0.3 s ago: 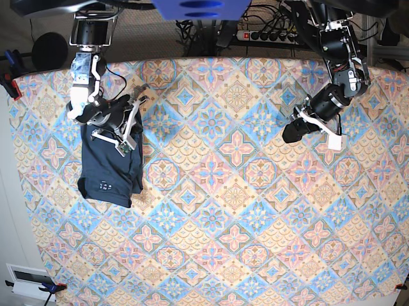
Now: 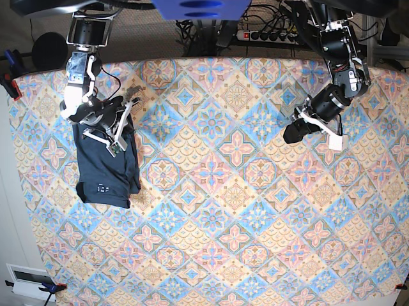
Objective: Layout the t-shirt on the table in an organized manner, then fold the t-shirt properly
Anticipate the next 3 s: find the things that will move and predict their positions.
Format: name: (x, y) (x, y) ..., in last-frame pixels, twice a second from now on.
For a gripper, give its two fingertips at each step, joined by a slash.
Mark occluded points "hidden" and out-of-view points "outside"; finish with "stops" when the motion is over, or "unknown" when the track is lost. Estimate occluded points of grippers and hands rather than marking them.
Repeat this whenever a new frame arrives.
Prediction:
robot's left gripper: (285, 137)/(285, 137) (286, 138)/(285, 138) (307, 104)/(306, 104) (327, 45)/(326, 45) (307, 17)/(307, 18) (271, 13)/(271, 13) (248, 16)/(248, 16)
robot's right gripper: (126, 122)/(126, 122) (138, 119)/(137, 119) (99, 61)/(99, 61) (70, 33)/(70, 33) outside (122, 16)/(122, 16) (139, 25)/(139, 25)

